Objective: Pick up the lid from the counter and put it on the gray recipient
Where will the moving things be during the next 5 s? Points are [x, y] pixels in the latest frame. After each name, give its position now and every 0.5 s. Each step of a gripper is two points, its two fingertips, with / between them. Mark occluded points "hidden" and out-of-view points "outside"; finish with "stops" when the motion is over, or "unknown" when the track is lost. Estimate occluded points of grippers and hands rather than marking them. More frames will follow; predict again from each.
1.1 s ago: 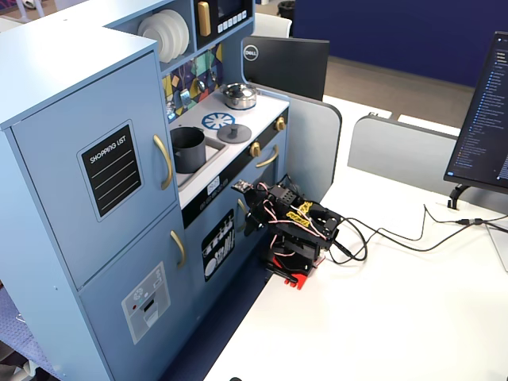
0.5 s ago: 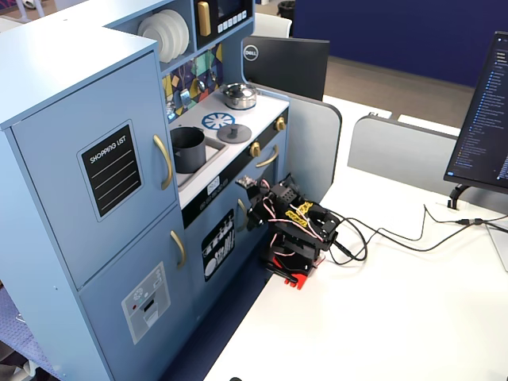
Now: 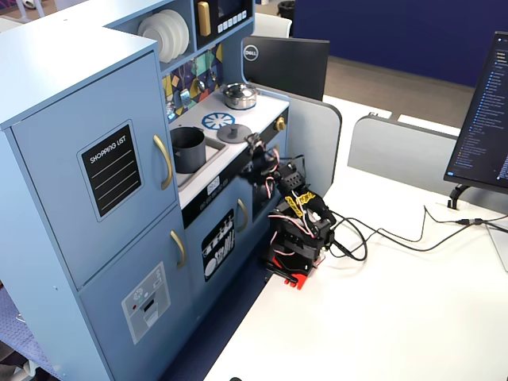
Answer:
gray round lid: [234, 133] [234, 133] [234, 134] [234, 134] [234, 133] [225, 131] [209, 129] [194, 127] [188, 134] stops
black robot gripper: [239, 175]/[241, 175] [235, 139]/[237, 138] [230, 137]/[236, 133] [226, 133]/[239, 129] [228, 130]/[236, 128] [221, 127]/[225, 125] [205, 125]/[209, 123] [189, 123]/[193, 120] [180, 131]/[185, 127] [178, 133]/[183, 130] [178, 135]/[187, 129]

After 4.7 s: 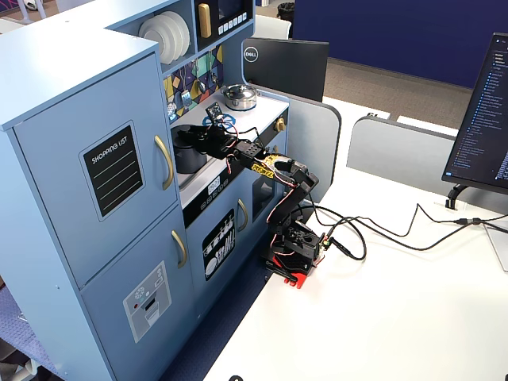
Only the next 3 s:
black robot gripper: [178, 133]/[183, 130] [178, 136]/[189, 129] [190, 144]/[200, 135] [213, 172]/[219, 164] [239, 215]/[241, 214] [245, 232]/[247, 234] [245, 233]/[247, 235]

